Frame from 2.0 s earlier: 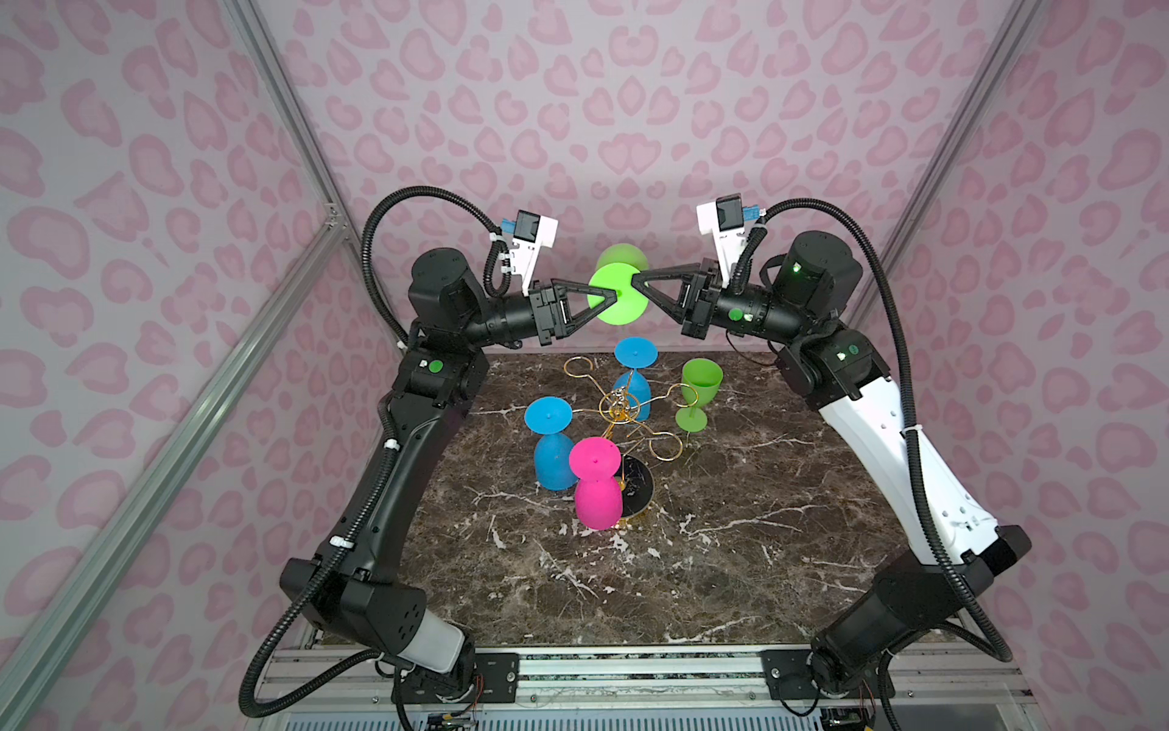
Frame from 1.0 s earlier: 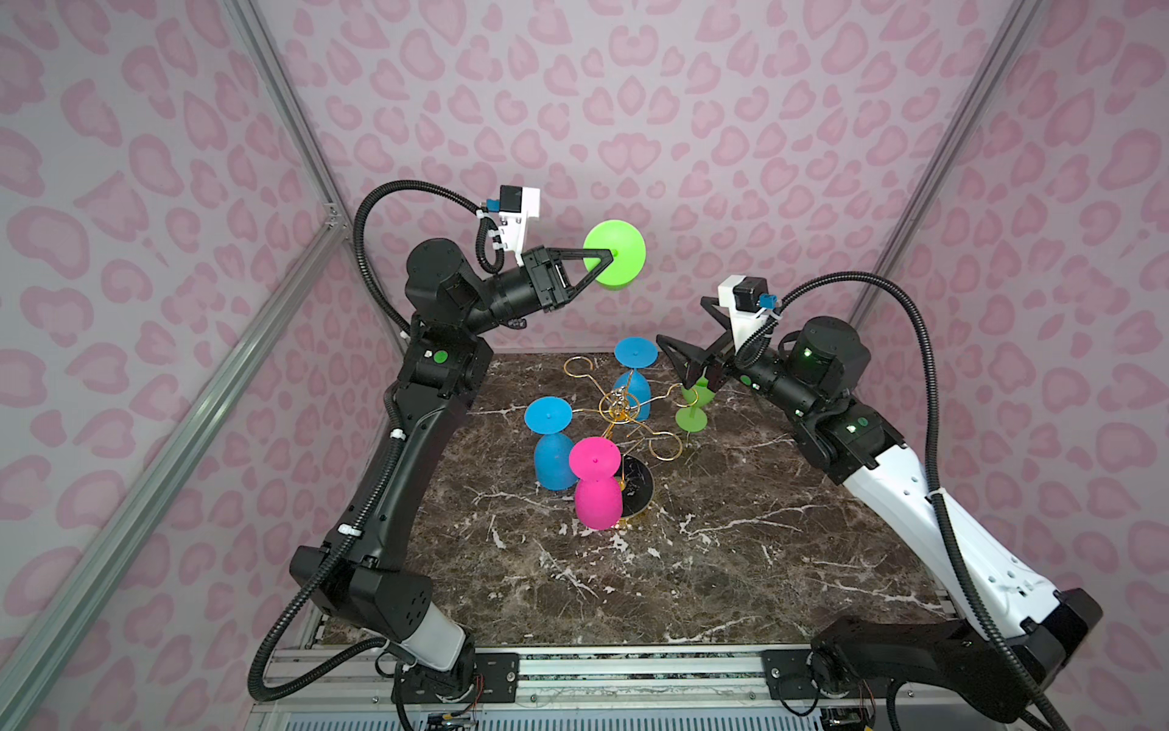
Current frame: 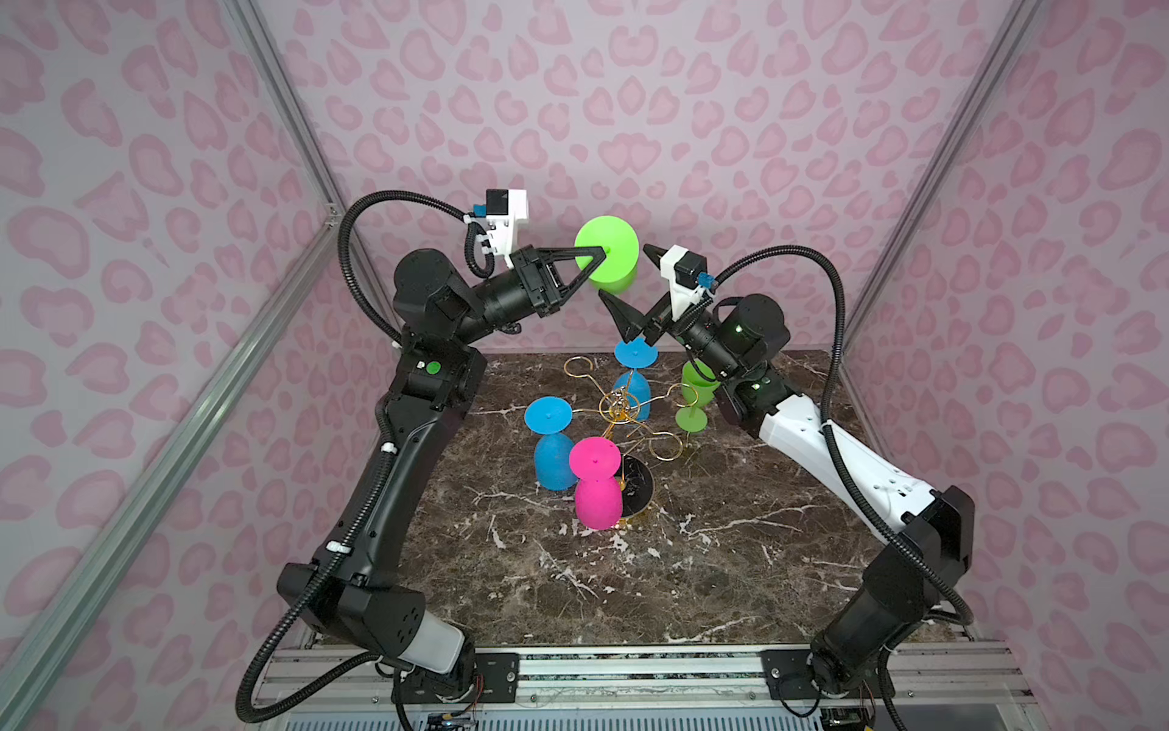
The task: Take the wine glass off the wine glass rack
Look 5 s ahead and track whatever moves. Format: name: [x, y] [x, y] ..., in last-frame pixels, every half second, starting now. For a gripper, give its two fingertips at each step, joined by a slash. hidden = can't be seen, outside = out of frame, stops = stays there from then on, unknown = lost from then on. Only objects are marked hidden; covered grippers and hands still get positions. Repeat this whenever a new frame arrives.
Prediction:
green wine glass: [608, 254] [608, 254] [607, 254] [612, 258] [623, 258] [669, 241] [706, 263] [699, 312] [671, 337] [652, 351] [643, 360]
robot's left gripper: [603, 254]/[603, 253] [604, 256]/[605, 255] [603, 253]/[603, 253] [605, 254]/[604, 253] [606, 255]/[605, 254] [606, 261]/[605, 247] [581, 264]/[602, 276] [593, 274]/[612, 303] [610, 290]/[622, 321] [614, 295]/[623, 322] [618, 306]/[622, 316]
robot's right gripper: [601, 290]/[644, 248] [593, 280]/[633, 242] [588, 278]/[625, 243] [585, 278]/[628, 240] [592, 282]/[631, 248] [628, 278]/[667, 250] [681, 298]/[717, 277] [685, 347]/[717, 326] [652, 369]/[678, 347] [633, 387]/[657, 365] [629, 390]/[652, 369]

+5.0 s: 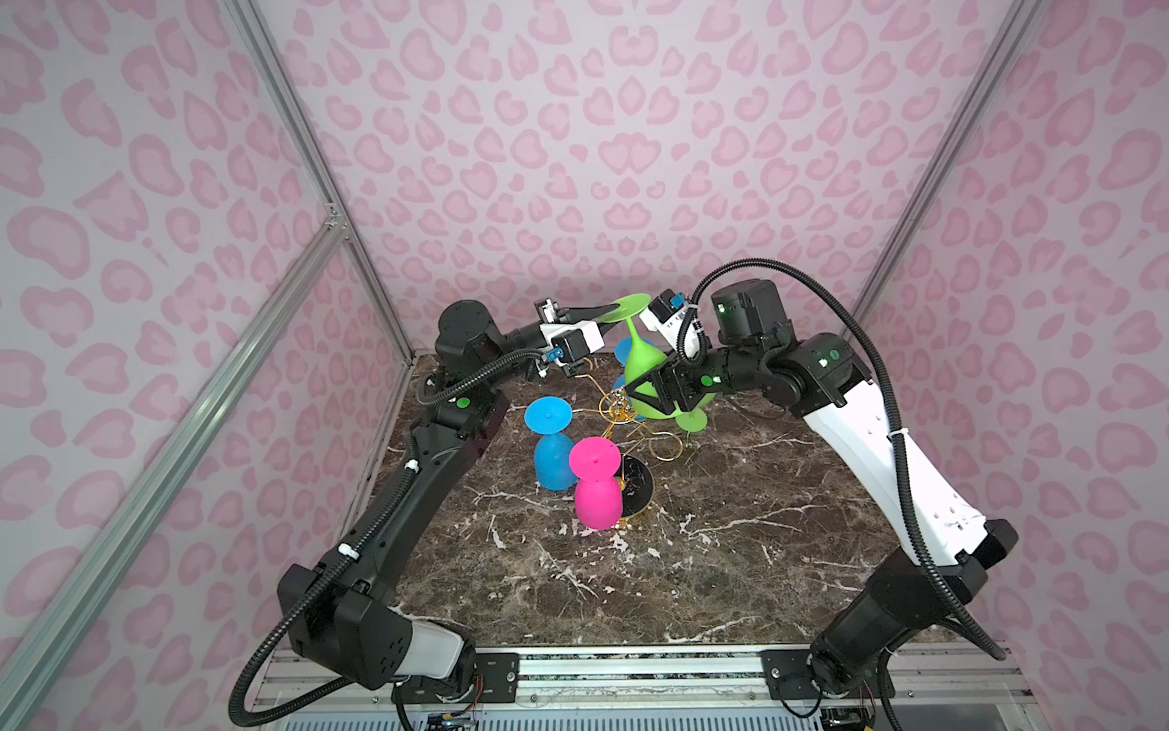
green wine glass: [643, 360] [646, 360] [647, 349] [640, 319] [637, 318] [637, 316] [651, 300] [721, 283] [758, 303] [758, 340] [754, 371]
robot's left gripper: [618, 306]/[622, 316] [618, 310]/[619, 312] [606, 298]/[607, 301] [579, 278]/[580, 280] [574, 286]/[576, 287] [573, 287]/[574, 288] [564, 281]/[580, 292] [502, 293]/[552, 316] [435, 334]/[498, 340] [417, 355]/[482, 358] [408, 361]/[474, 362]
robot's right gripper: [629, 390]/[652, 369] [629, 389]/[655, 366] [676, 362]/[708, 338] [720, 363]/[739, 348] [695, 346]/[709, 335] [662, 319]/[669, 313] [663, 306]/[664, 305] [770, 265]/[772, 264] [800, 313]/[802, 313] [785, 342]/[787, 342] [774, 373]/[775, 372]

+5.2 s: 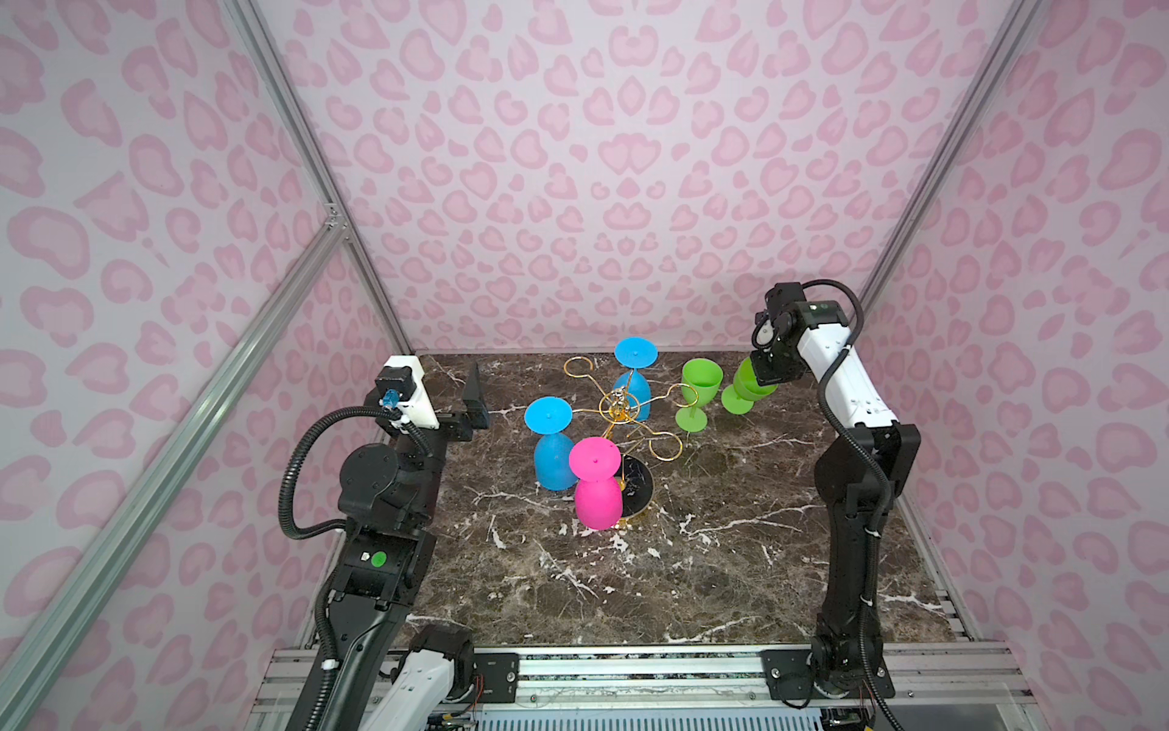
robot's left gripper: [407, 362]/[474, 363] [411, 362]/[478, 365] [412, 363]/[478, 366] [412, 365]/[477, 366] [436, 396]/[486, 391] [516, 461]/[535, 453] [553, 485]/[561, 477] [566, 481]/[573, 473] [572, 475]/[578, 468] [576, 470]/[580, 464] [576, 466]/[578, 464]
robot's right gripper: [770, 380]/[772, 380] [767, 387]/[769, 387] [759, 379]/[771, 377] [761, 344]/[776, 344] [746, 331]/[764, 332] [729, 343]/[772, 335] [730, 355]/[773, 346] [734, 356]/[778, 346] stops

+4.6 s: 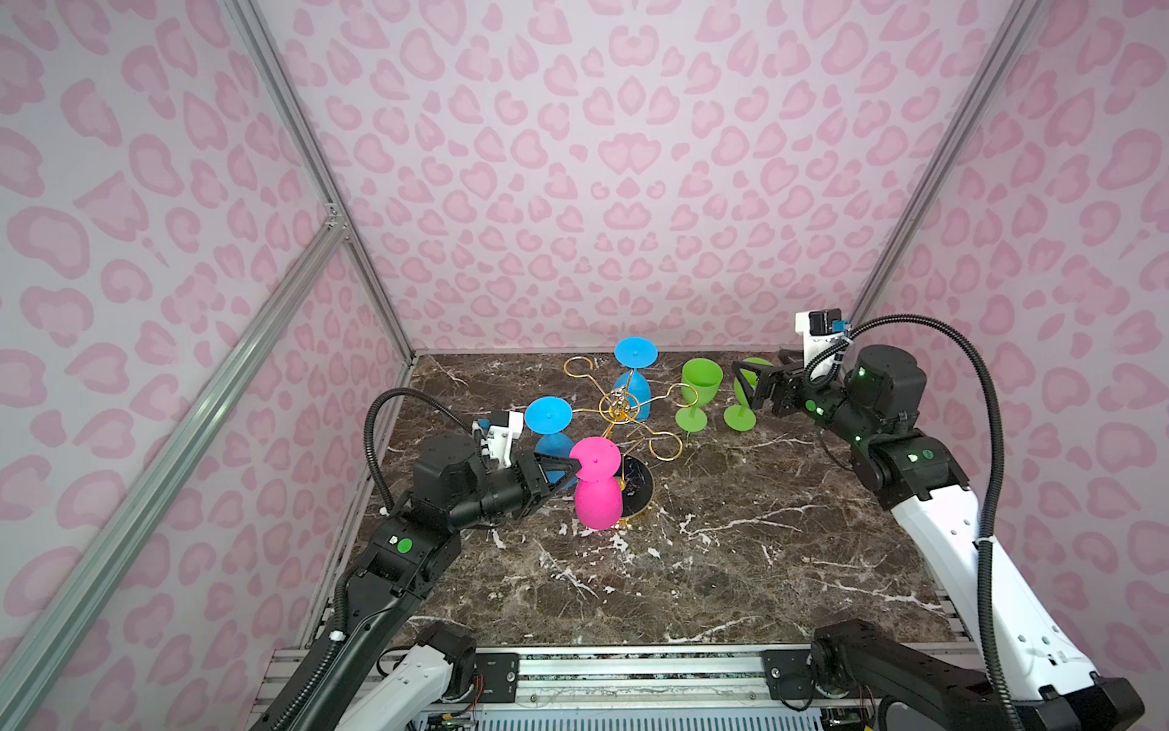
pink wine glass: [597, 482] [592, 477] [588, 475] [592, 474] [594, 472] [594, 470] [595, 467] [594, 461] [589, 461] [584, 461] [577, 461]
robot's left gripper: [577, 468]/[580, 464] [576, 464]/[577, 463] [575, 462]/[575, 461] [577, 458]/[577, 457] [577, 455]/[578, 454] [579, 450]/[580, 449] [579, 443]/[579, 442] [577, 437]/[577, 436] [569, 438]/[570, 437] [564, 437]/[565, 436] [560, 436]/[560, 435]

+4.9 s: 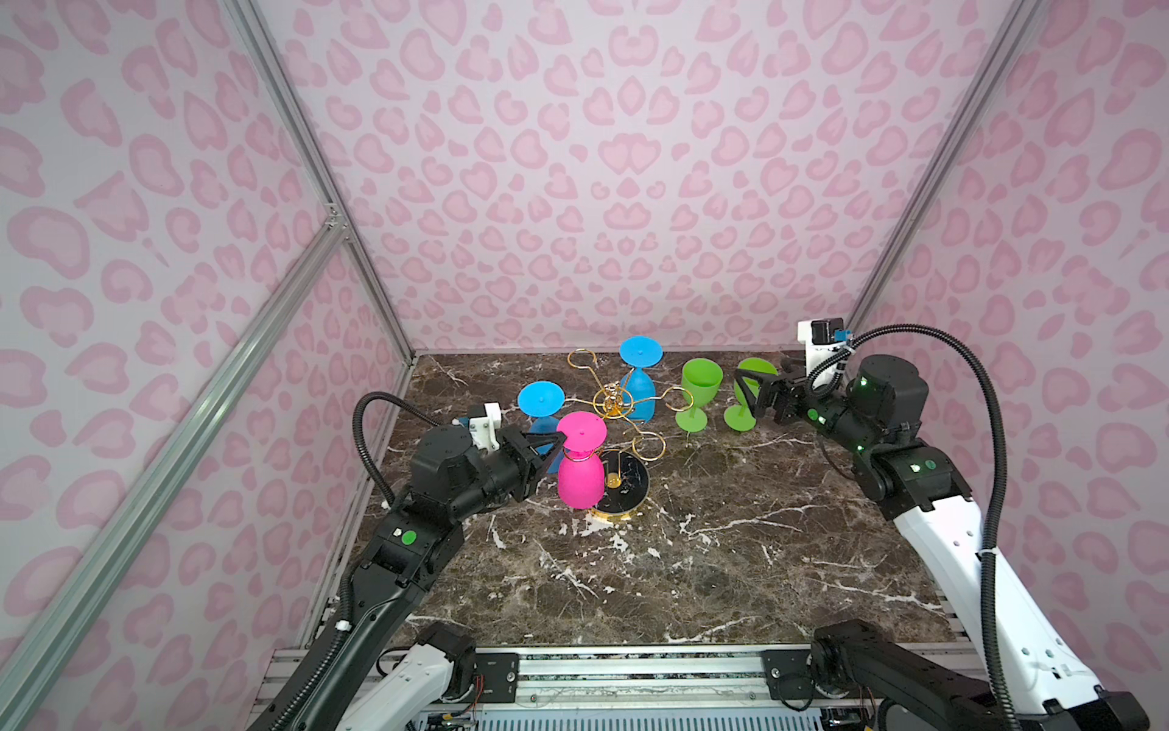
pink wine glass: [581, 461] [568, 462] [555, 463] [550, 467] [559, 463] [563, 458] [563, 456] [560, 453] [556, 452] [549, 456] [542, 459]
blue wine glass: [639, 378] [639, 380] [644, 387] [663, 409] [663, 409] [663, 409] [663, 409] [663, 409] [662, 410] [657, 413] [652, 416]
robot's left gripper: [563, 436]/[563, 435] [552, 438]/[552, 436] [532, 450]/[532, 448] [529, 454]/[529, 453] [542, 446]/[542, 445] [543, 441]/[544, 439] [546, 437]/[547, 435] [546, 433]/[546, 432] [537, 432]/[537, 431] [525, 438]/[525, 436] [506, 455]/[506, 453]

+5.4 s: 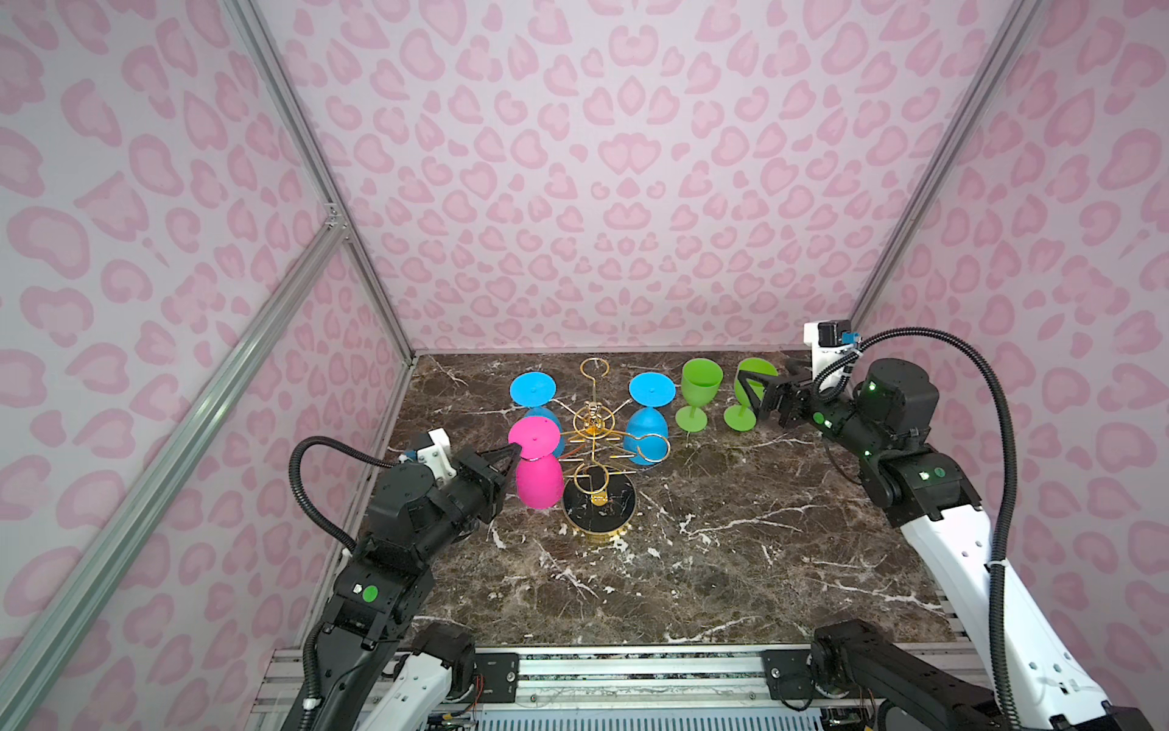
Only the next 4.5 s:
pink wine glass: [537, 462] [545, 458] [546, 456] [543, 452] [542, 451] [541, 448] [541, 446] [539, 442] [528, 439] [526, 439]
robot's left gripper: [518, 447]/[518, 445] [532, 438]/[532, 436] [533, 433]/[533, 432] [528, 431]/[529, 429] [527, 429]/[528, 427] [522, 424]/[522, 423] [525, 423]/[525, 421] [523, 421]/[523, 419] [510, 422]/[510, 420] [508, 422]/[508, 421]

